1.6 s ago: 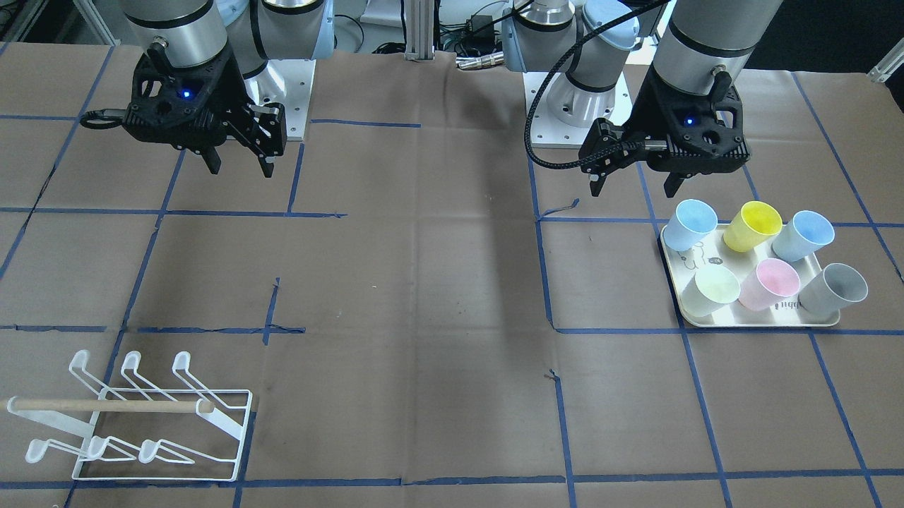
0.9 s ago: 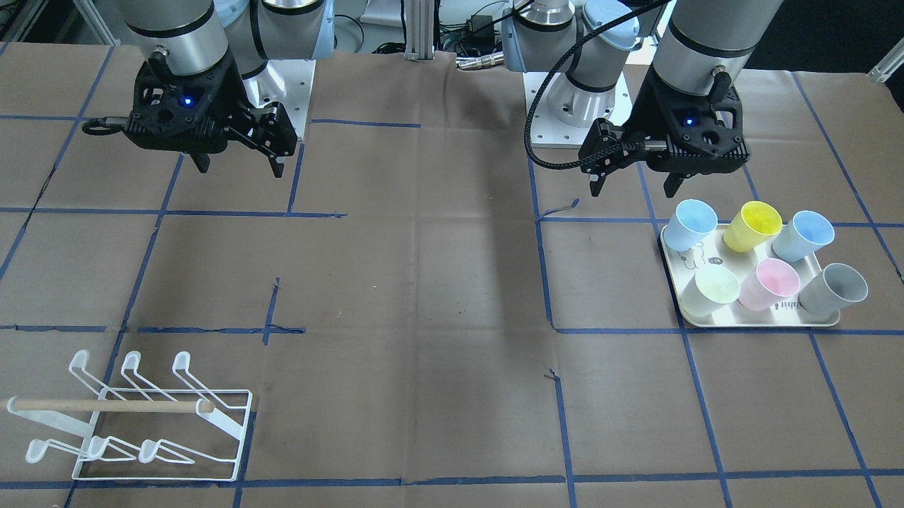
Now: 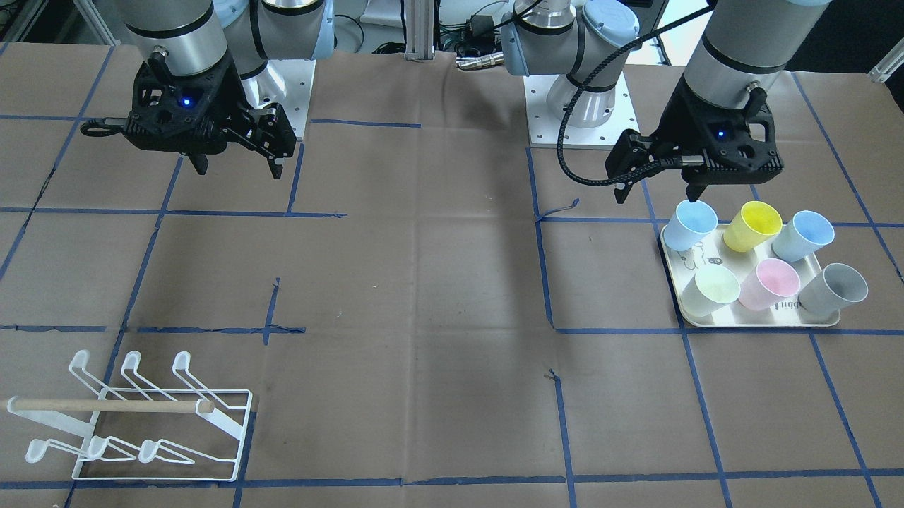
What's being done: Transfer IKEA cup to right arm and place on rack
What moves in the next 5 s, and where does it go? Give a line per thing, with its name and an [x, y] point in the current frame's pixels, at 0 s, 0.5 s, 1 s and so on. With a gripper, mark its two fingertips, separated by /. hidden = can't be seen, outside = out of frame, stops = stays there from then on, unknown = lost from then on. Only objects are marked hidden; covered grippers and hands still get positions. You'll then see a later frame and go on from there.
white cup: [710, 291] [710, 291] [710, 291] [710, 291] [710, 291] [710, 291] [710, 291] [710, 291] [710, 291] [717, 286] [722, 318]
robot's left gripper: [688, 198]/[622, 199] [753, 207]/[692, 205] [778, 219]/[723, 217] [749, 247]/[700, 247] [732, 267]/[684, 268] [721, 278]/[674, 278] [713, 282]/[667, 282] [712, 290]/[669, 290] [699, 292]/[684, 292] [704, 284]/[702, 284] [741, 256]/[739, 256]

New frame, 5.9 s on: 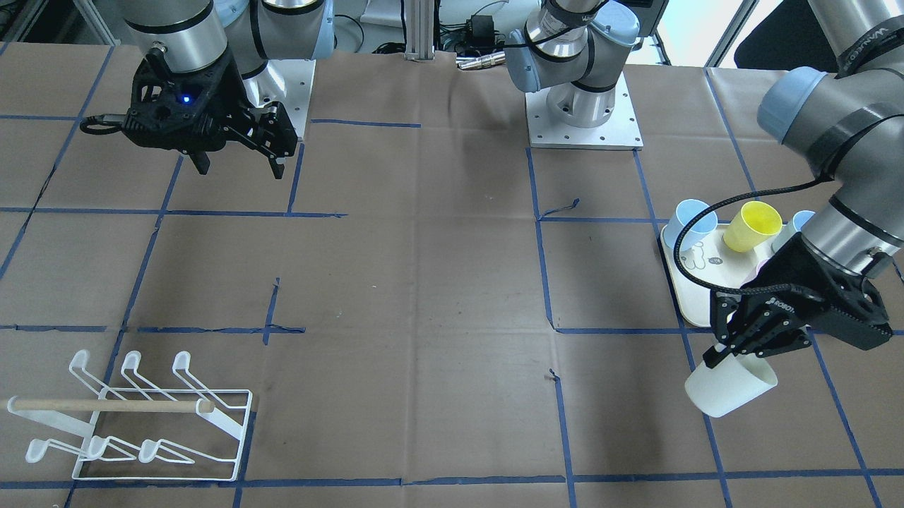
white cup: [730, 385] [652, 377] [574, 369] [521, 346] [499, 331] [493, 328] [487, 325] [486, 322] stops
robot's left gripper: [709, 365]/[707, 364] [635, 382]/[633, 381] [560, 352]/[558, 350] [495, 322]/[494, 320] [485, 304]/[484, 302] [482, 302]/[481, 300] [473, 302]/[472, 300] [469, 297]/[468, 295] stops
robot's right gripper: [279, 175]/[211, 171] [285, 180]/[217, 177] [322, 206]/[258, 212] [369, 222]/[324, 231] [377, 228]/[356, 234] [374, 234]/[365, 246] [399, 261]/[388, 269] [422, 270]/[408, 275] [413, 292]/[402, 298] [433, 309]/[422, 313] [452, 316]/[440, 317]

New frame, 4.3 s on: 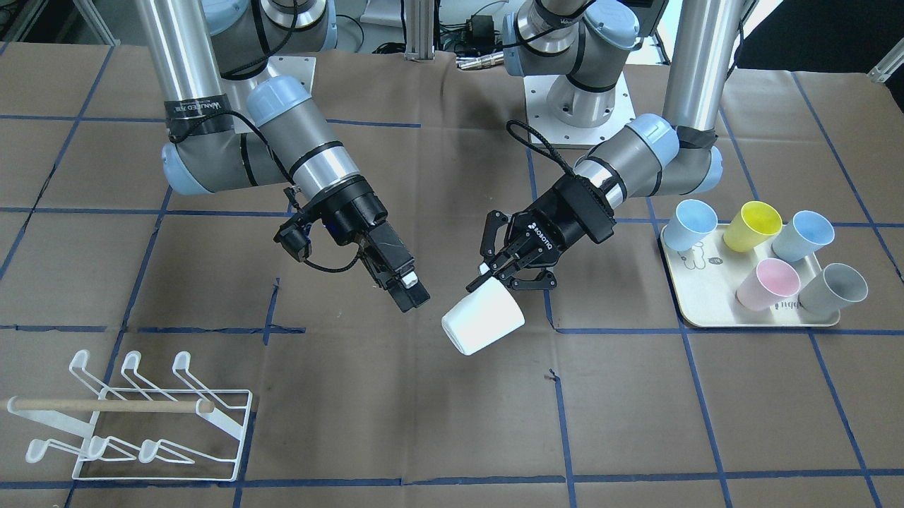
white cup: [483, 317] [482, 317] [482, 316] [482, 316] [482, 315] [482, 315] [482, 315] [444, 333] [392, 359] [313, 385] [199, 410]
robot's left gripper: [469, 294]/[468, 292] [468, 293]/[467, 291] [468, 292]/[467, 291] [469, 292]/[467, 290] [469, 291]/[467, 289] [469, 291]/[467, 289] [473, 295]/[467, 287] [497, 303]/[459, 254] [543, 285]/[499, 235] [598, 280]/[550, 237] [624, 266]/[572, 237]
robot's right gripper: [422, 303]/[410, 308] [447, 314]/[434, 315] [460, 321]/[448, 322] [469, 323]/[457, 323] [477, 327]/[464, 326] [485, 329]/[473, 327] [486, 332]/[476, 330] [479, 336]/[470, 334] [429, 363]/[419, 363] [326, 408]/[297, 415] [222, 428]/[174, 433]

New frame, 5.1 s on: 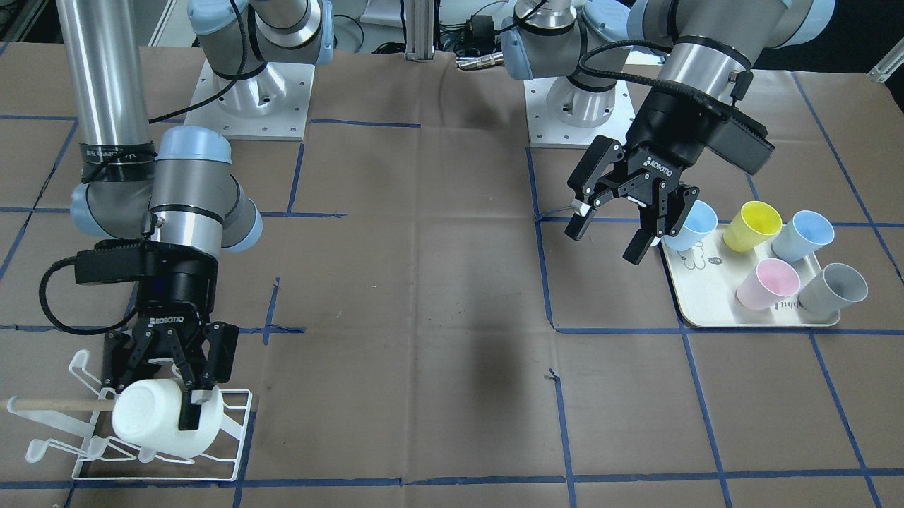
white cup: [167, 418] [146, 430] [126, 441] [111, 452] [126, 453] [141, 454] [156, 458] [165, 460] stops
robot's left gripper: [626, 263]/[572, 241] [640, 235]/[580, 239] [657, 210]/[597, 219] [694, 206]/[638, 211] [740, 196]/[690, 195] [716, 173]/[671, 172] [708, 186]/[664, 185] [701, 201]/[658, 202] [697, 213]/[655, 214] [692, 216]/[653, 217] [682, 218]/[660, 218]
robot's right gripper: [189, 430]/[137, 433] [107, 433]/[45, 427] [108, 461]/[49, 452] [126, 470]/[69, 462] [137, 471]/[82, 463] [154, 470]/[100, 464] [165, 465]/[94, 456] [156, 460]/[79, 450] [126, 445]/[40, 434] [162, 404]/[69, 401] [304, 357]/[233, 381]

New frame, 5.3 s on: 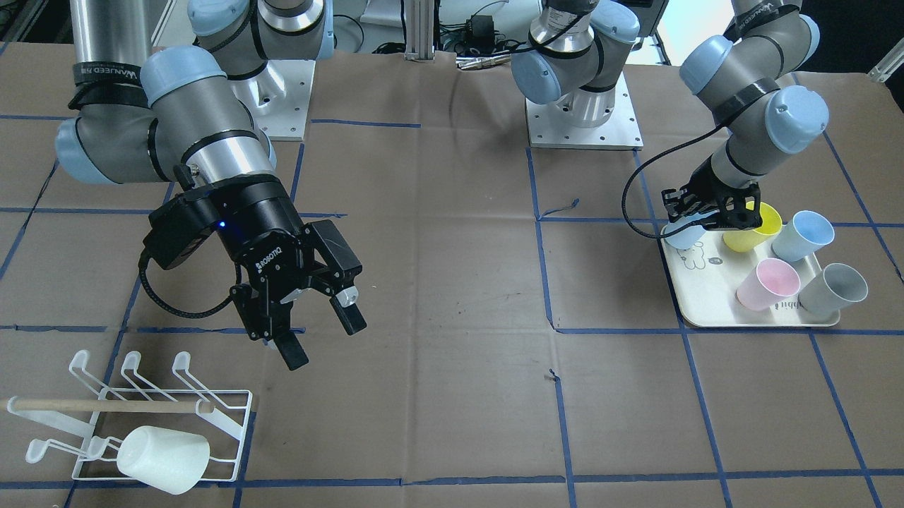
light blue cup: [689, 226] [741, 222] [781, 242] [790, 318] [763, 374] [729, 427] [682, 413] [632, 389] [582, 364] [549, 352] [538, 350]
robot's left gripper: [674, 219]/[670, 219] [713, 219]/[711, 219] [771, 211]/[769, 211] [773, 289]/[771, 288] [746, 363]/[744, 362] [711, 404]/[709, 402] [670, 406]/[668, 404] [599, 372]/[597, 369] [566, 340]/[564, 338] [541, 328]/[539, 326] [514, 325]/[513, 323]
robot's right gripper: [355, 332]/[302, 364] [390, 314]/[363, 341] [413, 321]/[404, 339] [411, 325]/[405, 338] [414, 315]/[408, 328] [419, 298]/[413, 318] [423, 296]/[419, 317] [452, 319]/[445, 338] [464, 334]/[459, 350] [475, 329]/[471, 344] [502, 340]/[494, 353]

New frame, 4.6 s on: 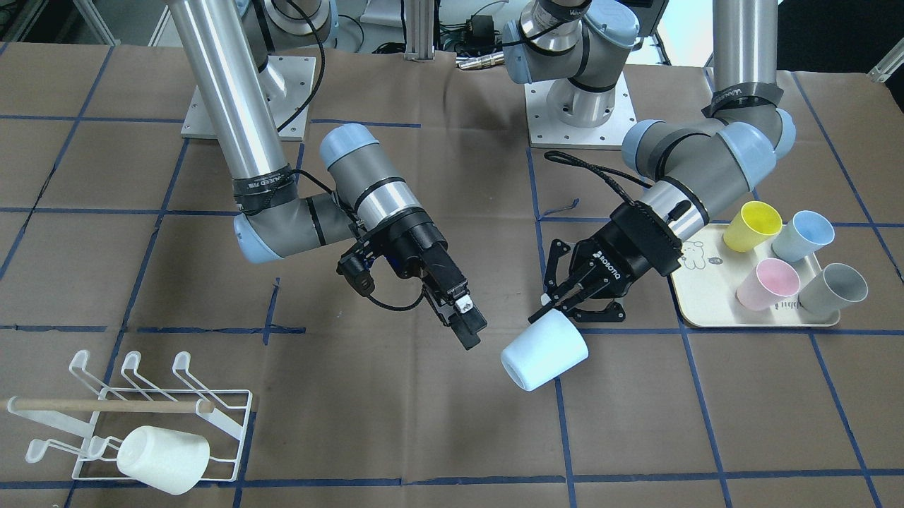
light blue cup: [544, 350] [537, 350] [531, 350] [525, 350] [525, 350] [525, 350] [524, 350] [523, 350] [518, 352] [504, 355] [446, 361]
robot's left gripper: [534, 327]/[532, 324] [514, 325]/[513, 323] [513, 324]/[512, 322] [513, 324]/[511, 322] [513, 324]/[511, 322] [512, 324]/[510, 322] [512, 324]/[510, 322] [512, 324]/[509, 321] [535, 337]/[507, 303] [604, 340]/[555, 291] [665, 334]/[614, 295]
robot's right gripper: [478, 330]/[474, 344] [504, 342]/[496, 354] [506, 346]/[500, 357] [512, 349]/[506, 360] [518, 351]/[511, 362] [525, 351]/[517, 362] [529, 354]/[521, 364] [532, 359]/[525, 366] [530, 359]/[524, 367] [515, 366]/[510, 374] [478, 382]/[477, 389]

